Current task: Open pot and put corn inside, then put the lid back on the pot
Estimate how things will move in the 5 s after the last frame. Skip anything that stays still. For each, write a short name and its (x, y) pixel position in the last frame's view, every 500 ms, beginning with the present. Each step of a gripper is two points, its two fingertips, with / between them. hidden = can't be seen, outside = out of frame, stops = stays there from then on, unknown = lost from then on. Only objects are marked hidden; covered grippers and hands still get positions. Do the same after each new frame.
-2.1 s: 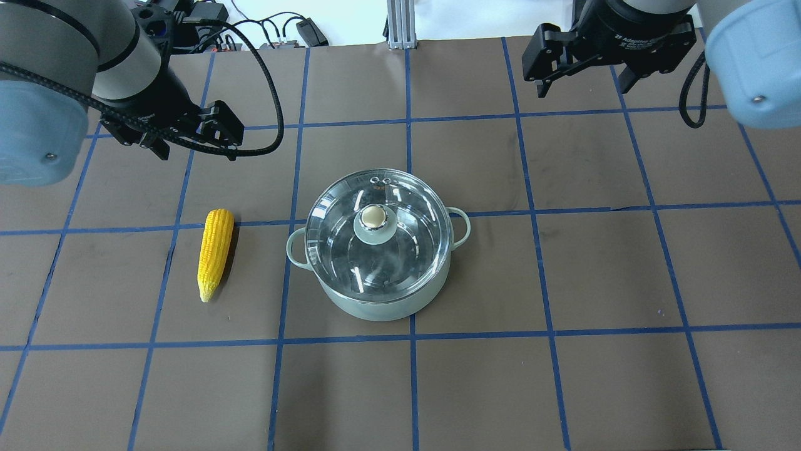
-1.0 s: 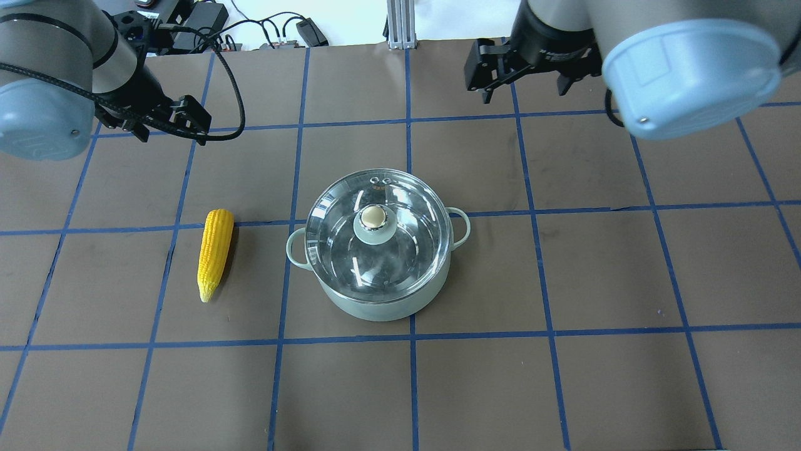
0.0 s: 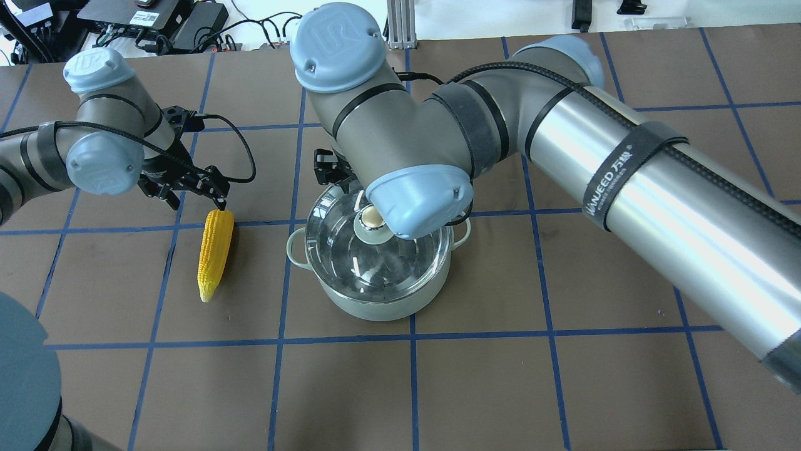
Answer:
yellow corn cob: (215, 254) (213, 255) (211, 256) (203, 255) (168, 215) (167, 198) (210, 195) (253, 192) (304, 208) (355, 226) (370, 234)
glass pot lid with knob: (378, 234) (378, 234) (378, 234) (378, 234) (378, 235) (384, 233) (448, 195) (511, 157) (549, 148) (585, 142) (599, 140)
robot's left gripper: (180, 207)/(223, 207) (192, 234)/(233, 233) (210, 251)/(231, 250) (202, 251)/(223, 248) (180, 217)/(191, 216) (179, 196)/(181, 196) (199, 182)/(202, 182) (256, 182)/(259, 182) (330, 204)/(332, 203) (364, 217)/(367, 217) (371, 226)/(384, 225)
robot's right gripper: (350, 189)/(406, 189) (347, 205)/(400, 204) (351, 212)/(401, 212) (353, 221)/(400, 221) (358, 226)/(394, 225) (359, 229)/(388, 228) (372, 198)/(402, 198) (487, 145)/(519, 143) (563, 129)/(596, 127) (582, 129)/(615, 126) (590, 128)/(623, 125)

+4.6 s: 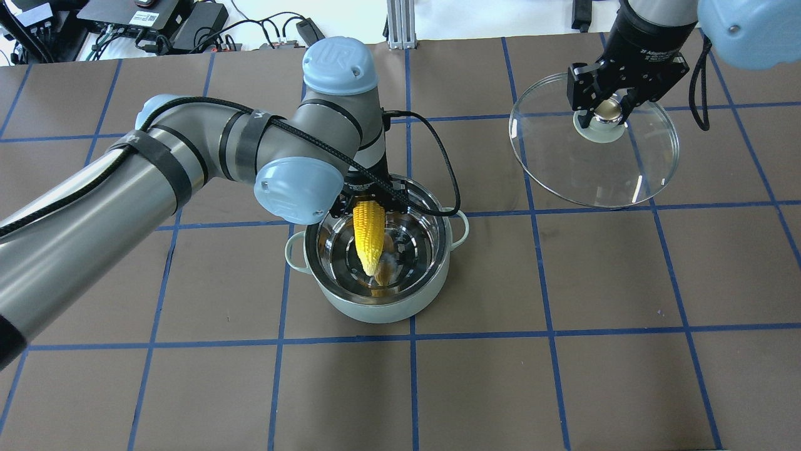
glass pot lid with knob: (595, 140) (600, 139) (606, 138) (605, 138) (589, 139) (550, 147) (467, 168) (418, 199) (374, 229) stops
robot's left gripper: (371, 220)/(373, 220) (370, 225)/(385, 224) (346, 212)/(397, 209) (292, 177)/(345, 175) (204, 125)/(261, 124) (178, 110)/(238, 113) (182, 111)/(242, 111) (179, 110)/(238, 110) (171, 108)/(230, 107) stops
robot's right gripper: (584, 129)/(616, 126) (591, 128)/(625, 126) (597, 129)/(631, 126) (598, 129)/(631, 126) (591, 129)/(624, 126) (546, 130)/(579, 129) (454, 154)/(486, 155) (382, 182)/(414, 183) (356, 215)/(386, 216) (354, 220)/(383, 218) (359, 222)/(388, 219)

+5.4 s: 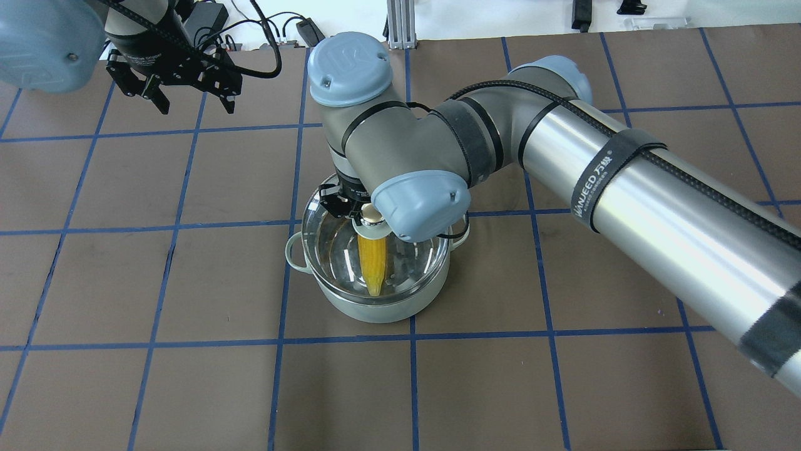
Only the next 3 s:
robot's right gripper: (360, 223)/(388, 220) (360, 228)/(389, 225) (361, 227)/(390, 224) (350, 225)/(398, 221) (392, 174)/(449, 168) (492, 127)/(555, 117) (533, 106)/(600, 94)

